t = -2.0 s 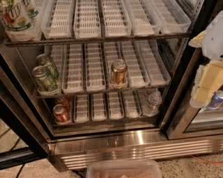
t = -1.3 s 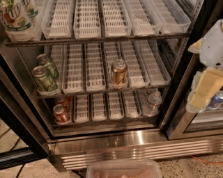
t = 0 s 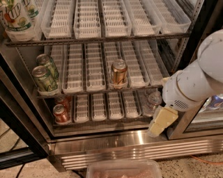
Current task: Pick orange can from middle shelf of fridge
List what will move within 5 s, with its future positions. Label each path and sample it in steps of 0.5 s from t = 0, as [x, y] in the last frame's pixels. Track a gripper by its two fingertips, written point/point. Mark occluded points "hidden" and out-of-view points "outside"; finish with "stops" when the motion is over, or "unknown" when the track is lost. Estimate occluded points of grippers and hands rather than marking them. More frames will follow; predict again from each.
robot gripper with yellow fingers: [151, 135]/[162, 81] [141, 135]/[159, 84] [133, 126]/[158, 81] [125, 114]/[158, 75] [118, 101]/[158, 68] [111, 96]/[154, 67] [105, 91]/[150, 66] [105, 91]/[148, 67] [105, 91]/[144, 69] [105, 91]/[142, 70] [102, 94]/[145, 69]

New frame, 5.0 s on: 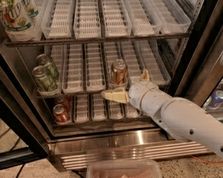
robot gripper with yellow fingers: [102, 94]/[145, 69] [103, 93]/[145, 69] [103, 91]/[143, 68] [103, 88]/[140, 68] [102, 87]/[138, 68] [102, 85]/[136, 69] [103, 82]/[135, 68] [105, 78]/[137, 68] [107, 76]/[135, 68] [108, 74]/[131, 68] [109, 73]/[129, 68]

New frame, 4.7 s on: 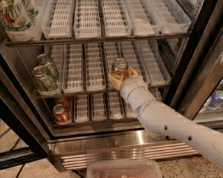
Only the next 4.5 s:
orange can: [120, 73] [120, 73] [120, 72] [120, 71] [118, 68] [117, 64] [116, 62] [115, 64] [110, 71] [103, 79]
robot gripper with yellow fingers: [109, 73]/[129, 68] [109, 73]/[129, 68] [109, 73]/[129, 68] [108, 72]/[129, 66] [107, 68]/[128, 62] [105, 65]/[127, 58] [104, 63]/[126, 56] [104, 66]/[125, 57] [98, 73]/[120, 64] [91, 82]/[113, 70]

